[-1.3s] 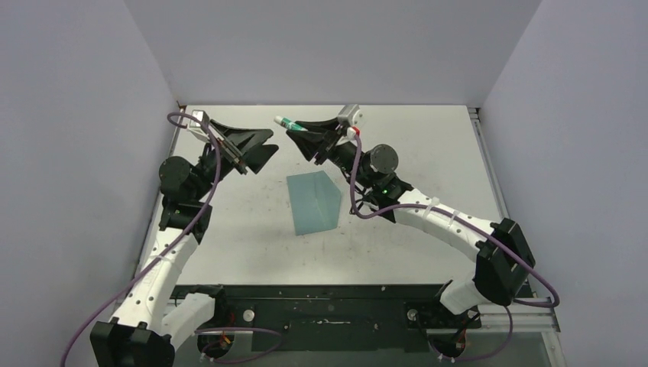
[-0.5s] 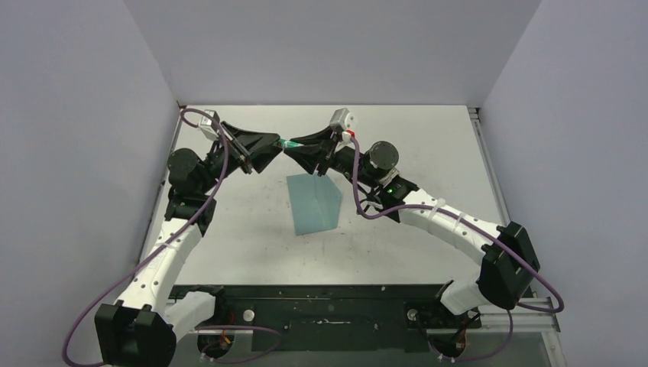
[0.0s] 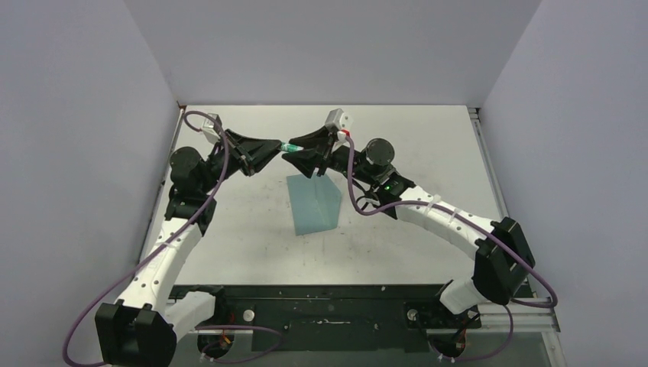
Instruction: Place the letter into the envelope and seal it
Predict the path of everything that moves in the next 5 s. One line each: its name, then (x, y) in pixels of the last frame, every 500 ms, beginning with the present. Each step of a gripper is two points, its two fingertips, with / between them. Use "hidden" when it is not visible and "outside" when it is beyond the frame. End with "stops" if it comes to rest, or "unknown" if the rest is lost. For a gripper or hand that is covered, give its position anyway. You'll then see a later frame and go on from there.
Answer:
robot's left gripper: (280, 144)/(280, 141) (281, 148)/(280, 144) (282, 158)/(278, 140) (291, 196)/(293, 191) (307, 209)/(308, 208) (304, 222)/(305, 221) stops
robot's right gripper: (282, 154)/(289, 141) (276, 152)/(282, 140) (284, 146)/(289, 141) (324, 180)/(330, 178) (316, 204)/(322, 202) (312, 204)/(318, 202) (312, 203)/(318, 201) (310, 202)/(315, 200) (313, 208)/(319, 206) (312, 200)/(318, 198) (316, 210)/(322, 207)

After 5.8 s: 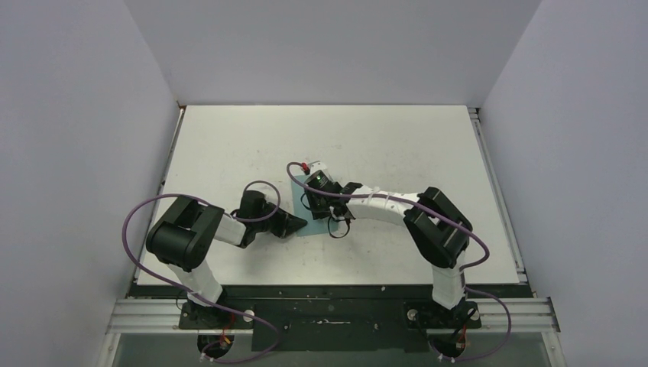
robot's left gripper: (305, 223)/(306, 222) (305, 223)/(306, 222) (304, 223)/(305, 221) (303, 206)/(309, 199) (301, 212)/(309, 201) (303, 205)/(312, 194) (306, 205)/(308, 203) (302, 216)/(304, 215) (303, 216)/(304, 215) (305, 216)/(306, 215) (298, 178)/(298, 177)
robot's right gripper: (316, 212)/(321, 210) (315, 199)/(320, 197) (349, 173)/(354, 173) (373, 214)/(377, 217) (379, 200)/(386, 214) (391, 207)/(404, 226) (366, 207)/(375, 212) (351, 220)/(355, 222) (328, 208)/(332, 210) (322, 203)/(327, 204) (315, 208)/(326, 202)

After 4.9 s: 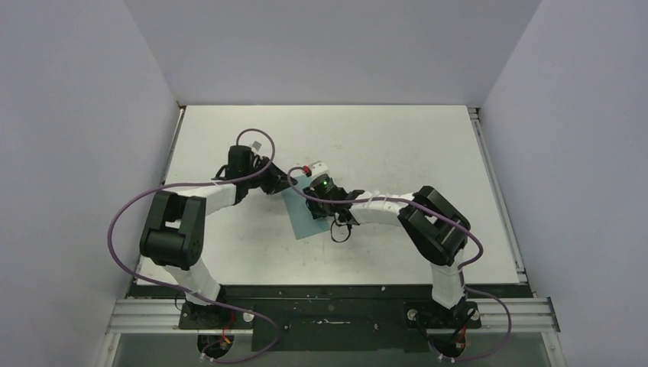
robot's left gripper: (296, 182)/(297, 181) (307, 180)/(308, 179) (304, 189)/(305, 188) stops
robot's right gripper: (315, 208)/(326, 203) (315, 207)/(325, 199) (319, 202)/(328, 197) (305, 199)/(311, 196) (308, 199)/(310, 198) (310, 204)/(316, 200) (313, 207)/(320, 202) (335, 209)/(339, 207) (319, 201)/(324, 198) (310, 204)/(312, 203) (317, 205)/(319, 205)

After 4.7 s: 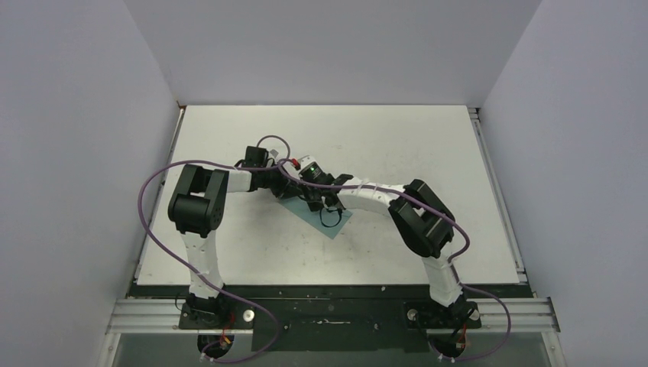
teal envelope: (316, 209) (316, 208) (316, 208) (315, 207) (314, 206) (311, 204) (303, 201) stops
robot's left gripper: (303, 192)/(304, 191) (303, 193)/(304, 192) (303, 193)/(304, 192) (303, 193)/(304, 191) (298, 189)/(301, 186) (270, 185)/(287, 174) (213, 180)/(238, 163) (223, 168)/(247, 155) (242, 170)/(266, 159) stops
robot's right gripper: (312, 205)/(314, 204) (318, 203)/(320, 202) (307, 197)/(310, 196) (323, 207)/(326, 205) (346, 200)/(353, 197) (353, 203)/(361, 201) (341, 210)/(350, 207) (374, 194)/(402, 192) (390, 210)/(417, 205) (391, 222)/(408, 215) (391, 222)/(399, 219)

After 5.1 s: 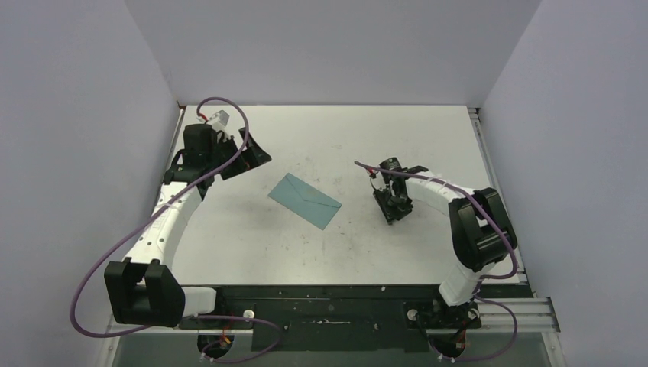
green and white glue stick: hidden (351, 193) (327, 162) (322, 157) (324, 154) (323, 145) (314, 136) hidden hidden (317, 135) (311, 136)
robot's left gripper: (246, 167)/(270, 157) (262, 173)/(281, 163) (307, 157)/(313, 159) (324, 160)/(326, 160) (328, 159)/(329, 160) (325, 144)/(326, 143) (320, 138)/(321, 136) (304, 140)/(306, 137) (310, 144)/(313, 141) (314, 141)/(321, 136) (318, 135)/(320, 133)
robot's right gripper: (389, 223)/(396, 219) (364, 218)/(369, 215) (324, 172)/(327, 169) (320, 172)/(321, 169) (321, 171)/(323, 169) (323, 163)/(328, 160) (317, 153)/(318, 152) (304, 153)/(310, 149) (314, 155)/(320, 151) (318, 147)/(322, 145) (313, 148)/(321, 144)

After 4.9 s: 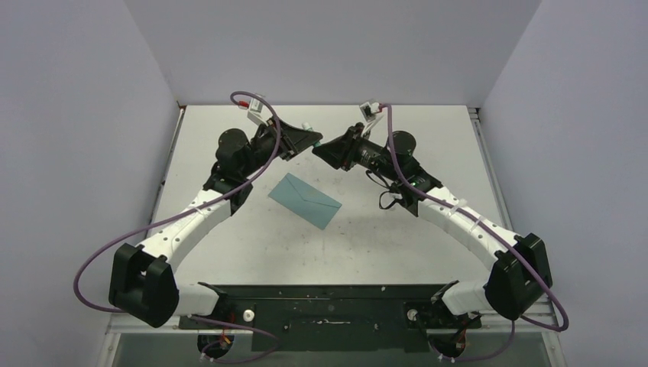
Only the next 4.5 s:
green and white glue stick: (311, 136) (311, 135) (306, 131) (296, 124) (294, 131) (292, 138) (293, 144) (296, 148) (298, 151) (295, 164)
robot's left gripper: (318, 135)/(320, 134) (318, 132)/(319, 131) (317, 131)/(319, 130) (302, 121)/(304, 118) (308, 136)/(310, 133) (297, 137)/(299, 134) (302, 145)/(303, 148) (303, 148)/(304, 151) (304, 151)/(305, 153) (298, 156)/(299, 160)
robot's right gripper: (315, 148)/(318, 146) (323, 144)/(327, 146) (317, 146)/(317, 147) (292, 140)/(296, 138) (299, 166)/(303, 164) (323, 141)/(343, 142) (316, 128)/(320, 133) (298, 139)/(303, 140) (298, 143)/(301, 142) (297, 148)/(300, 146)

